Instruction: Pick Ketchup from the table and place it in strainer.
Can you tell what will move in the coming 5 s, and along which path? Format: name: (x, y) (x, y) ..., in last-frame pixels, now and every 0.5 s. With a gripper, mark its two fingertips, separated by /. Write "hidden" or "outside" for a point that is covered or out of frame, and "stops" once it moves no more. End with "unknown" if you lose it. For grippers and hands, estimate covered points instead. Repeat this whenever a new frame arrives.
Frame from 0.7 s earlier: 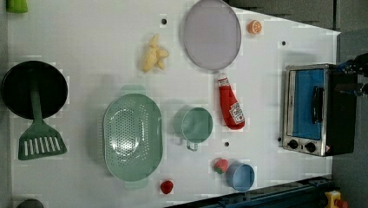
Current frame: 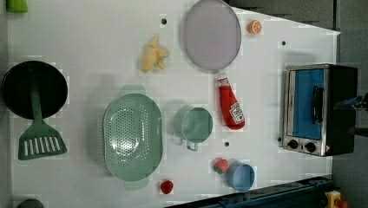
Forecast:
red ketchup bottle: (231, 104) (231, 104) (231, 104) (231, 104) (231, 102) (231, 100) (241, 99) (278, 91) (270, 92) (205, 116) (153, 136)
black robot gripper: (335, 106)/(350, 130) (289, 120)/(300, 124) (259, 122)/(269, 122) (243, 116)/(254, 116) (235, 114)/(244, 114) (227, 112)/(235, 112) (234, 112)/(242, 111) (268, 107)/(278, 107) (260, 111)/(269, 111) (194, 137)/(204, 136) (140, 155)/(151, 154)

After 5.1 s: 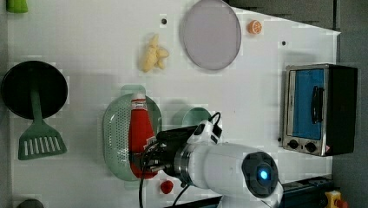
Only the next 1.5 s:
red ketchup bottle: (142, 139) (136, 140) (132, 140) (132, 140)
black robot gripper: (129, 157)/(140, 157) (135, 142)/(149, 144) (169, 109)/(182, 113) (210, 78)/(221, 82)

